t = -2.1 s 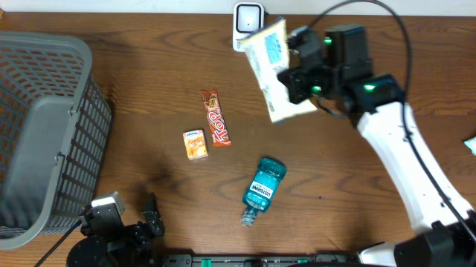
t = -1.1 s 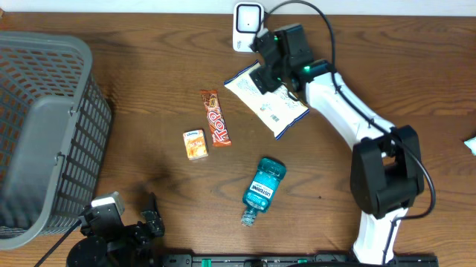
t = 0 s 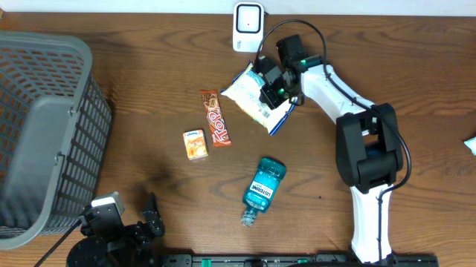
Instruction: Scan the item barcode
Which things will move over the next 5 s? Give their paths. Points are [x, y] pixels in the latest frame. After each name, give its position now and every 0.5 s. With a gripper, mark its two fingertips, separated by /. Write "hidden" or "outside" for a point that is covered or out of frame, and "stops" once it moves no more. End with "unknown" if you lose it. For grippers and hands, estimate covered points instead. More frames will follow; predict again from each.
white and blue snack bag: [260, 99] [253, 58] hidden hidden [229, 3] [234, 4] [363, 30] [454, 73] [467, 105] stops
robot's right gripper: [264, 100]/[264, 100] [261, 54]/[261, 54] outside outside outside outside outside [475, 83]/[475, 83] outside [352, 25]/[383, 32] [248, 141]/[289, 142]

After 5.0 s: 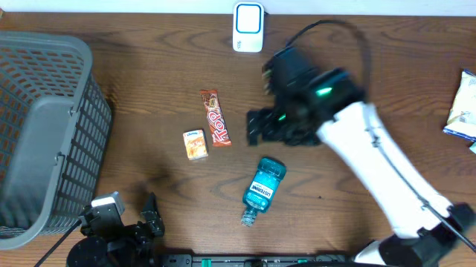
teal mouthwash bottle: [263, 188] [263, 188] [264, 191] [254, 164] [266, 146] [264, 145] [266, 143] [255, 141] [254, 143] [253, 145] [255, 133]
robot's right gripper: [248, 141]/[289, 142] [240, 178]/[273, 179] [258, 189]/[273, 189] [250, 162]/[259, 161] [255, 150]/[266, 145] [255, 143]/[264, 137] [259, 141]/[264, 138] [246, 137]/[252, 135] [248, 140]/[252, 137] [248, 147]/[249, 145] [247, 138]/[248, 135]

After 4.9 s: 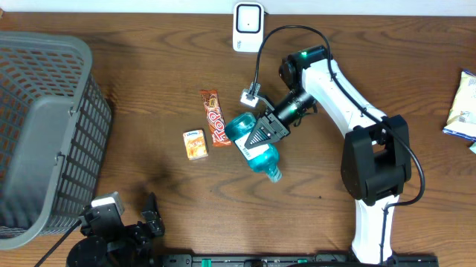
teal mouthwash bottle: [252, 145] [266, 88] hidden [263, 27] [256, 13] [353, 61] [435, 101] [436, 103] stops
robot's right gripper: [247, 145]/[248, 143] [261, 85]/[265, 80] [268, 27]/[273, 22] [256, 13]/[260, 7] [248, 11]/[251, 5] [338, 27]/[344, 21] [439, 82]/[447, 82] [430, 70]/[471, 77] [282, 33]/[321, 30] [200, 115]/[229, 100] [208, 122]/[219, 115]

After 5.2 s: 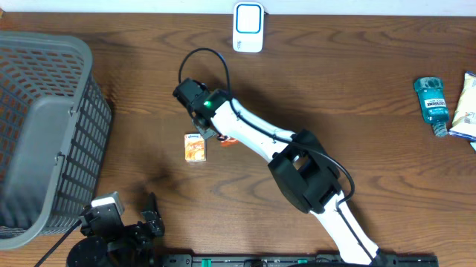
red candy bar: [219, 120] [237, 136] [236, 119] [235, 118] [229, 126] [225, 132] [225, 132] [227, 131] [229, 132] hidden [240, 145]
robot's right gripper: [214, 124]/[220, 121] [233, 139]/[233, 139] [233, 120]/[233, 120] [229, 110]/[229, 110] [226, 128]/[227, 127] [231, 108]/[231, 108] [228, 137]/[228, 137] [229, 142]/[229, 142] [217, 137]/[236, 124] [217, 132]/[229, 118] [243, 140]/[243, 140]

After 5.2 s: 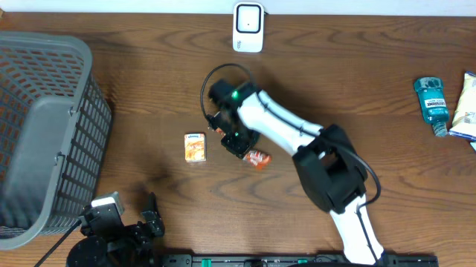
red candy bar: [240, 145] [228, 150] [225, 154] [225, 154] [225, 154] [222, 153] [210, 139] [201, 131] [195, 129] [199, 146] [202, 163]
small orange tissue pack: [195, 148] [195, 148] [195, 148] [195, 148] [195, 148] [195, 148] [191, 147] [189, 147] [186, 147] [178, 150] [170, 152]
robot's right gripper: [241, 154]/[241, 154] [227, 139]/[227, 139] [212, 144]/[225, 138] [213, 126]/[231, 138] [215, 138]/[229, 150] [219, 140]/[231, 151] [216, 135]/[216, 135] [197, 125]/[197, 125] [192, 123]/[192, 123] [202, 155]/[202, 155] [198, 162]/[214, 145]

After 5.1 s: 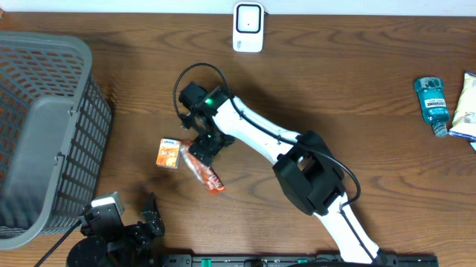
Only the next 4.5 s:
red candy bar: [202, 167] [209, 167] [209, 167] [221, 172] [225, 175] [218, 173] [241, 172] [249, 141] stops
robot's right gripper: [204, 161]/[226, 138] [196, 160]/[219, 137] [196, 165]/[214, 151] [223, 171]/[223, 171] [216, 169]/[216, 169] [203, 163]/[203, 163] [239, 169]/[240, 167] [242, 128]/[265, 105] [235, 158]/[261, 135] [246, 166]/[270, 143]

